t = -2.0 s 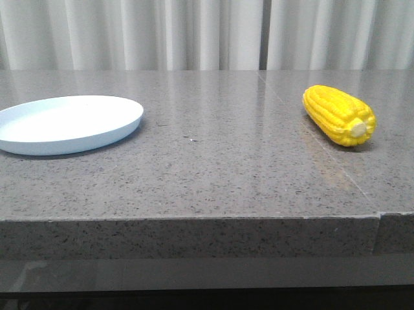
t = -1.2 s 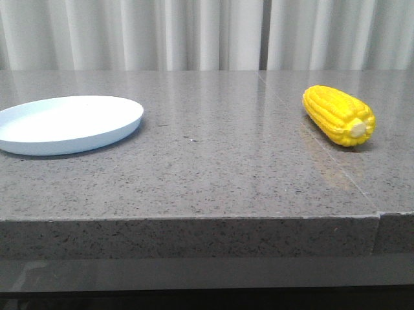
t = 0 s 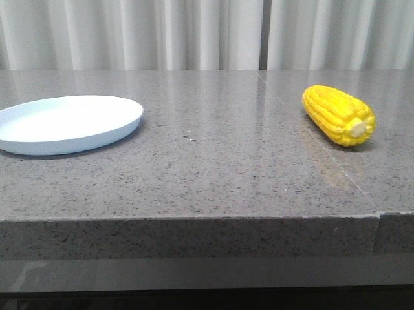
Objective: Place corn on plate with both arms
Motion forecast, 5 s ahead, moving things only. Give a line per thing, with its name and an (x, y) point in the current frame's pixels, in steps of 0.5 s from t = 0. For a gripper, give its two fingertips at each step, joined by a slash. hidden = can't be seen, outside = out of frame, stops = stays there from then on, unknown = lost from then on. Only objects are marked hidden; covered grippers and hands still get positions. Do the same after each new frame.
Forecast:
light blue plate: (66, 125) (66, 125) (66, 125) (68, 124) (71, 124) (74, 124) (119, 85) (163, 109) (175, 126) stops
robot's left gripper: outside outside outside outside outside/(25, 99) (2, 117)/(13, 116) (49, 57)/(51, 56) (108, 101)/(109, 100) (77, 73)/(103, 67) outside outside

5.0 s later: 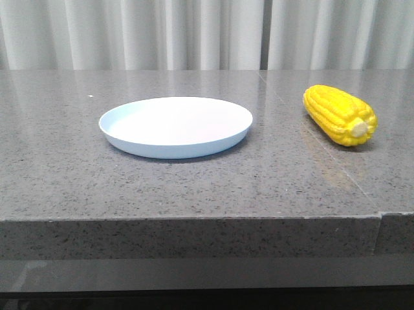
yellow corn cob: (340, 115) (340, 115) (339, 114) (338, 113) (317, 90) (227, 69) (181, 106) (182, 109) (183, 112) stops
robot's right gripper: outside outside (402, 35)/outside (314, 88)/(361, 101) (310, 75)/(339, 84) (182, 35)/(215, 48) (169, 99)/(200, 106) (169, 56)/(222, 69) (302, 3)/(302, 3) outside outside

